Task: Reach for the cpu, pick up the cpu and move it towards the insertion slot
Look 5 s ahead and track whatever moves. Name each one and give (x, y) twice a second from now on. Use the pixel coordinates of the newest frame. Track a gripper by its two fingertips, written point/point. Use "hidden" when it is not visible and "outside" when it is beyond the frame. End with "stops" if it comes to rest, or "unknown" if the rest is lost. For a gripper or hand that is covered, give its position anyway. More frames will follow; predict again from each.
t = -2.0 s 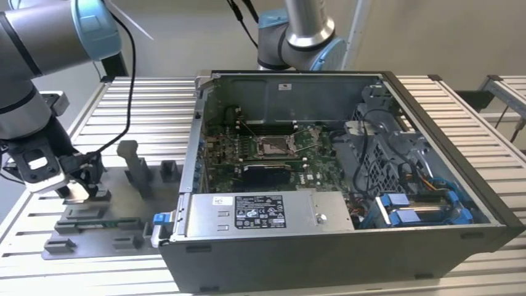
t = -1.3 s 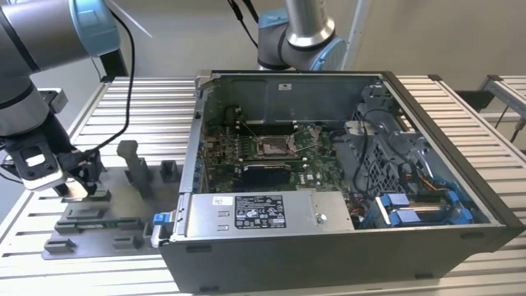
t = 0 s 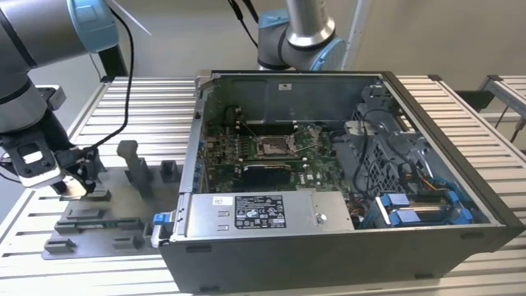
square silver CPU chip: (75, 189) (74, 189) (73, 187) (71, 185) (69, 183) (66, 180) (64, 176) (62, 174) (60, 171) (58, 169) (57, 167)
gripper: (74, 188)/(74, 188) (73, 187)/(73, 187) (73, 186)/(73, 186) (71, 184)/(71, 184) (69, 181)/(69, 181) (67, 178)/(67, 178) (65, 174)/(65, 174) (63, 172)/(63, 172) (61, 169)/(61, 169) (60, 167)/(60, 167) (58, 165)/(58, 165)

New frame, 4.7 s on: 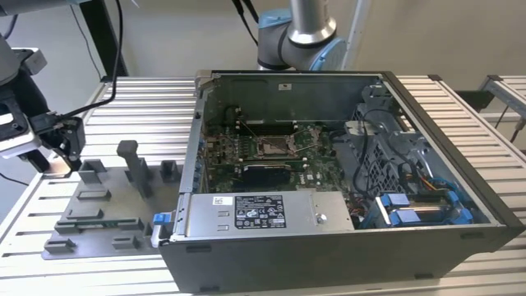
square silver CPU chip: (58, 169) (56, 166) (55, 165) (53, 163) (52, 161) (50, 160) (49, 159) (48, 158) (47, 156) stops
gripper: (59, 166)/(59, 166) (57, 164)/(57, 164) (56, 162)/(56, 162) (55, 161)/(55, 161) (54, 159)/(54, 159) (53, 158)/(53, 158) (52, 157)/(52, 157) (51, 155)/(51, 155) (50, 154)/(50, 154) stops

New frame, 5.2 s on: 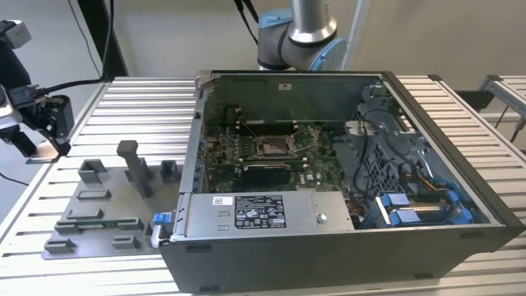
square silver CPU chip: (44, 153) (43, 151) (41, 150) (39, 147) (36, 144) (32, 139) (29, 134) (29, 134) (32, 134) (41, 133) (50, 133)
gripper: (47, 151)/(47, 151) (46, 150)/(46, 150) (45, 148)/(45, 148) (43, 146)/(43, 146) (40, 142)/(40, 142) (37, 137)/(37, 137) (34, 133)/(34, 133) (33, 132)/(33, 132) (33, 132)/(33, 132) (40, 132)/(40, 132) (51, 132)/(51, 132)

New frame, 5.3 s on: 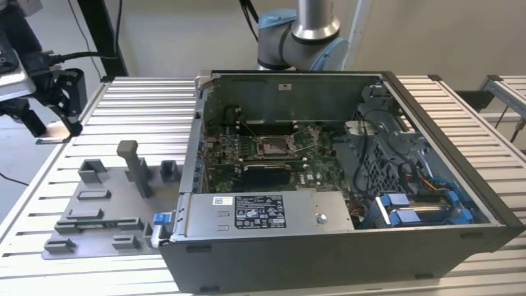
square silver CPU chip: (55, 132) (71, 132) (86, 131) (102, 131) (117, 130) (132, 130) (146, 129) (161, 129) (175, 128) (189, 127) (202, 127)
gripper: (59, 132)/(59, 132) (74, 132)/(74, 132) (90, 132)/(90, 132) (106, 131)/(106, 131) (121, 131)/(121, 131) (135, 131)/(135, 131) (149, 131)/(149, 131) (164, 131)/(164, 131) (178, 131)/(178, 131) (192, 130)/(192, 130) (204, 130)/(204, 130)

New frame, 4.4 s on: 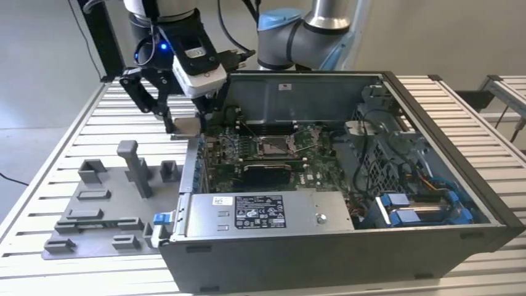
square silver CPU chip: (187, 127) (199, 127) (212, 127) (224, 126) (237, 126) (248, 125) (258, 125) (268, 125) stops
gripper: (189, 130)/(189, 130) (202, 130)/(202, 130) (214, 130)/(214, 130) (226, 130)/(226, 130) (238, 130)/(238, 130) (249, 130)/(249, 130) (260, 129)/(260, 129) (269, 129)/(269, 129) stops

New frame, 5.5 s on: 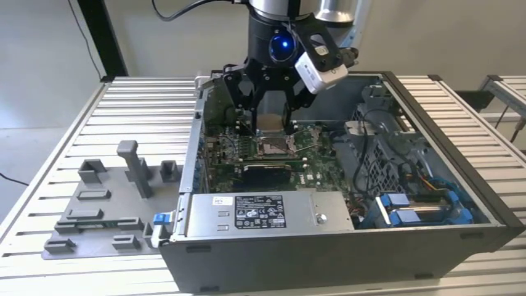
square silver CPU chip: (270, 123) (271, 121) (272, 120) (273, 119) (274, 118) (274, 117) (273, 114) (272, 111) (273, 108) (276, 106) (278, 105)
gripper: (270, 128)/(270, 128) (270, 125)/(270, 125) (273, 123)/(273, 123) (274, 122)/(274, 122) (274, 122)/(274, 122) (274, 122)/(274, 122) (273, 119)/(273, 119) (272, 115)/(272, 115) (274, 112)/(274, 112) (275, 109)/(275, 109) (278, 108)/(278, 108)

